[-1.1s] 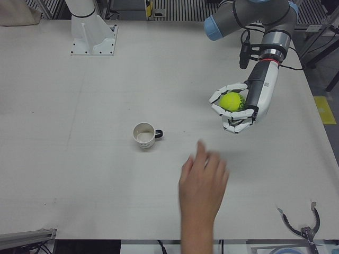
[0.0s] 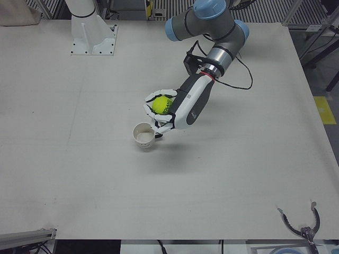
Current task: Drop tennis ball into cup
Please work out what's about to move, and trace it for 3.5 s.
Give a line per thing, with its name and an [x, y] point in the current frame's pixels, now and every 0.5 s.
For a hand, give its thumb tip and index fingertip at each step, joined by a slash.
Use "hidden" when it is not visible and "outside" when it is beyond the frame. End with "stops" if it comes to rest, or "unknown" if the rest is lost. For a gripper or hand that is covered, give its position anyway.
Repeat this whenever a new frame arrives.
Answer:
yellow tennis ball: [162, 106] [149, 106] [146, 107] [144, 108] [144, 121] [144, 135] stops
white five-fingered robot hand (right): [146, 101]/[144, 105] [133, 101]/[132, 105] [132, 101]/[129, 107] [131, 102]/[126, 109] [133, 103]/[125, 124] [136, 103]/[127, 140] [159, 97]/[170, 150] [173, 94]/[196, 156]

